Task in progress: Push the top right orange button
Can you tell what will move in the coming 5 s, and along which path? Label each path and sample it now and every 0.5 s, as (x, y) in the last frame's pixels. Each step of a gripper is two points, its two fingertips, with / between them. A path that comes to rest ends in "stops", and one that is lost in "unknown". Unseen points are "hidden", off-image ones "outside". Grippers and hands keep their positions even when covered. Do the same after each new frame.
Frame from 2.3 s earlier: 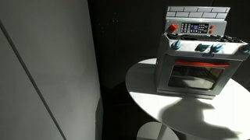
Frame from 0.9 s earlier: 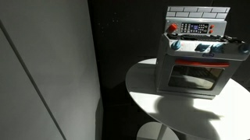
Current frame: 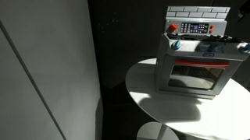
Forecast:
black robot gripper: (238, 22)/(248, 25) (228, 24)/(247, 27) (221, 26)/(241, 29) (216, 27)/(236, 30) (212, 28)/(232, 30) (212, 27)/(231, 30) (211, 27)/(231, 30) (212, 26)/(232, 29) (216, 25)/(236, 27) outside outside

